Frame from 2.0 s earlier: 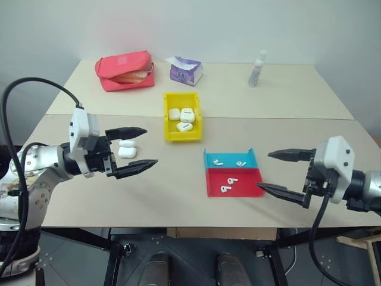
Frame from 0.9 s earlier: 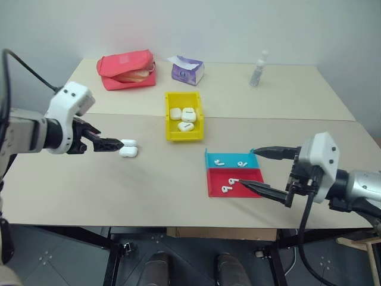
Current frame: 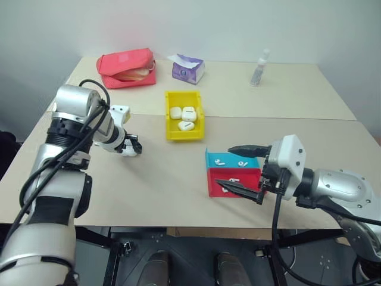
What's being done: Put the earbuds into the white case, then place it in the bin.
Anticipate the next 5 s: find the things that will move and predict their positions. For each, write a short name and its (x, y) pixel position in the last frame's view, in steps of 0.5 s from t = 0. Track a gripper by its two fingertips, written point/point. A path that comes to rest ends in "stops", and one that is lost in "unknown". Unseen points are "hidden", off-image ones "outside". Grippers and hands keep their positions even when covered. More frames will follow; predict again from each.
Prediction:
white earbud charging case: (127, 149) (127, 149) (127, 149) (124, 131) (141, 100) (180, 98) (195, 106) (193, 115) stops
white earbud: (225, 189) (225, 189) (225, 189) (225, 189) (225, 189) (225, 189) (225, 189) (225, 189) (223, 188) (223, 179) (224, 168)
left gripper: (124, 142)/(142, 151) (121, 144)/(141, 152) (122, 147)/(141, 152) (116, 133)/(137, 134) (133, 102)/(155, 107) (176, 97)/(194, 113) (190, 104)/(209, 125) (189, 113)/(207, 133) (188, 111)/(207, 130) stops
right gripper: (227, 150)/(215, 181) (227, 151)/(215, 183) (230, 153)/(218, 184) (233, 154)/(220, 184) (236, 155)/(223, 185) (238, 155)/(229, 182) (239, 161)/(238, 177) (223, 181)/(222, 190) (222, 183)/(221, 190) (222, 176)/(221, 182) (223, 165)/(221, 172)

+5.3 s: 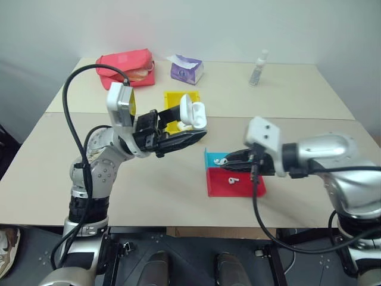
white earbud charging case: (193, 112) (199, 112) (202, 111) (204, 114) (202, 115) (199, 112) (192, 110) (184, 110) (182, 112) stops
white earbud: (224, 161) (224, 118) (213, 93) (210, 99) (208, 109) (203, 107) (196, 105) (187, 104) (185, 106) stops
left gripper: (189, 110)/(207, 131) (195, 110)/(212, 130) (198, 110)/(215, 129) (200, 112)/(216, 132) (200, 114)/(215, 134) (195, 110)/(212, 130) (188, 108)/(205, 127) (179, 108)/(198, 127) (177, 110)/(196, 129) stops
right gripper: (223, 159)/(220, 166) (224, 115)/(218, 123) (212, 90)/(205, 98) (209, 95)/(203, 104) (215, 93)/(202, 117) (225, 91)/(210, 117) (232, 112)/(225, 140) (217, 140)/(217, 155) (212, 152)/(214, 162) (211, 156)/(214, 164) (210, 158)/(211, 163)

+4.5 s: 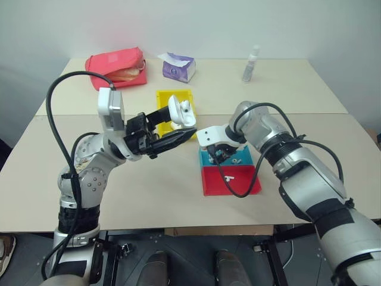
white earbud charging case: (182, 113) (182, 114) (185, 110) (189, 107) (196, 107) (200, 111) (200, 115) (201, 118) (209, 128) (209, 126) (173, 93)
white earbud: (185, 106) (185, 107) (188, 103) (193, 100) (200, 101) (204, 105) (204, 109) (204, 113) hidden hidden hidden
white earbud: (213, 161) (211, 160) (219, 145) (233, 110) (225, 96) (212, 105) (209, 113) (207, 121) (213, 132) hidden hidden
left gripper: (177, 110)/(197, 129) (177, 111)/(196, 130) (180, 108)/(199, 128) (184, 106)/(203, 124) (192, 106)/(210, 125) (196, 109)/(213, 127) (197, 113)/(212, 130) (198, 116)/(212, 133) (206, 124)/(219, 142) (205, 120)/(217, 139) (164, 91)/(185, 95)
right gripper: (211, 156)/(214, 164) (210, 158)/(211, 163) (219, 142)/(217, 148) (233, 107)/(228, 115) (225, 95)/(218, 102) (216, 99)/(210, 106) (220, 99)/(214, 106) (223, 99)/(217, 107) (195, 116)/(192, 120) (211, 117)/(209, 121) (233, 120)/(230, 122)

